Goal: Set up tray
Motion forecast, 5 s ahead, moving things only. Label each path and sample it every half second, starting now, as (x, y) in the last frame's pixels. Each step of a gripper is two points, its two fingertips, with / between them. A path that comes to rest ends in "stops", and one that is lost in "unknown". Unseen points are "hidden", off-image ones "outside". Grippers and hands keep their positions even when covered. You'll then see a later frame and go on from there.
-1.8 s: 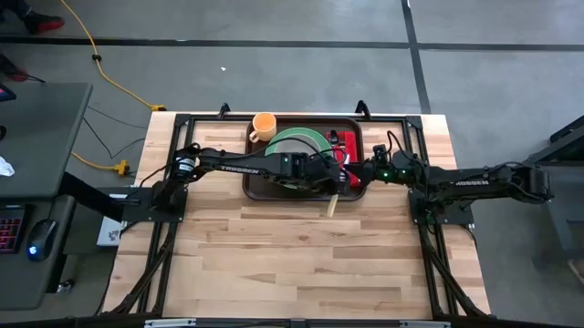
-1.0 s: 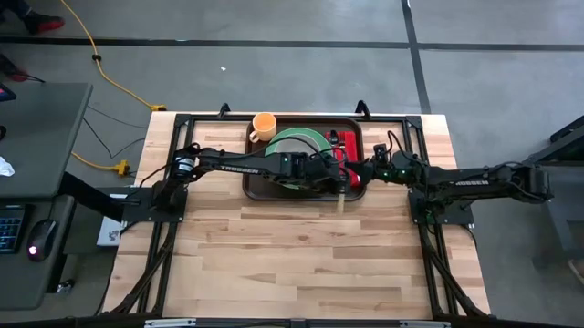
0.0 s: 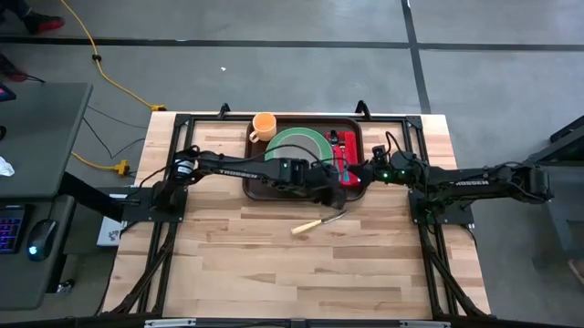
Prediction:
robot's left gripper: (332, 196)/(336, 197) (316, 226)/(319, 230) (314, 229)/(317, 233) (312, 231)/(318, 238) (312, 224)/(320, 239) (311, 222)/(318, 237) (307, 217)/(314, 232) (305, 220)/(312, 235) (304, 222)/(311, 236) (306, 225)/(309, 231) (310, 228)/(313, 232)

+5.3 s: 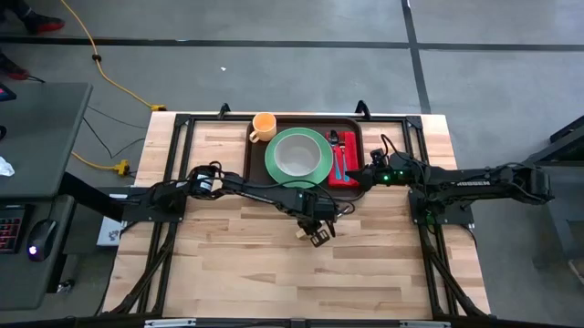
knife with wooden handle: (322, 224) (324, 232) (325, 234) (326, 234) (323, 230) (320, 222) (323, 206) (330, 187) (335, 178) (338, 173) (341, 170)
robot's left gripper: (311, 231)/(313, 234) (311, 238)/(313, 240) (310, 237)/(312, 240) (308, 240)/(310, 242) (311, 234)/(313, 236) (307, 229)/(309, 232) (313, 216)/(315, 218) (322, 195)/(325, 196) (329, 183)/(332, 184) (331, 180)/(334, 181) (336, 178)/(338, 179)
robot's right gripper: (344, 173)/(344, 173) (344, 175)/(344, 175) (345, 177)/(345, 177) (345, 177)/(345, 177) (346, 174)/(346, 174) (349, 164)/(349, 164) (350, 165)/(350, 165) (350, 169)/(350, 169) (350, 157)/(351, 158) (351, 150)/(352, 152) (351, 144)/(352, 146)

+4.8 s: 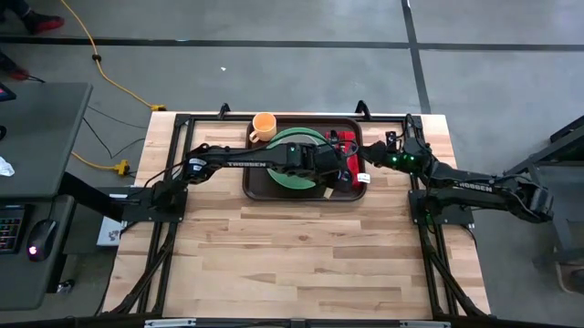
knife with wooden handle: (340, 170) (341, 170) (340, 169) (340, 169) (343, 170) (348, 167) (355, 160) (359, 158) (358, 153) (354, 150) (353, 151)
robot's left gripper: (334, 179)/(337, 180) (336, 177)/(339, 179) (334, 177)/(337, 178) (334, 176)/(337, 177) (334, 177)/(341, 180) (334, 180)/(341, 183) (334, 184)/(341, 188) (335, 187)/(341, 193) (335, 185)/(340, 192) (329, 184)/(334, 192) (326, 181)/(331, 188)
robot's right gripper: (351, 147)/(352, 149) (347, 146)/(348, 147) (345, 146)/(346, 147) (345, 146)/(346, 146) (345, 148)/(345, 148) (347, 145)/(347, 145) (355, 142)/(355, 142) (362, 139)/(362, 139) (357, 126)/(357, 126) (349, 129)/(349, 129) (350, 129)/(350, 129)

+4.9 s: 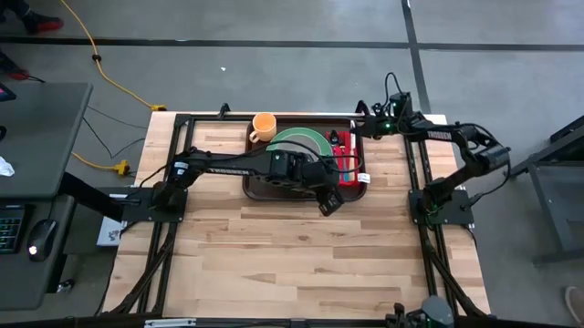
robot's left gripper: (329, 183)/(333, 191) (321, 169)/(326, 176) (311, 172)/(316, 179) (294, 176)/(298, 182) (291, 179)/(296, 184) (290, 181)/(294, 186) (287, 182)/(292, 188) stops
robot's right gripper: (349, 131)/(349, 131) (351, 129)/(351, 129) (351, 129)/(351, 129) (348, 132)/(348, 132) (347, 132)/(347, 132) (347, 133)/(347, 133) (352, 150)/(354, 150) (345, 151)/(348, 150) (344, 147)/(347, 145) stops

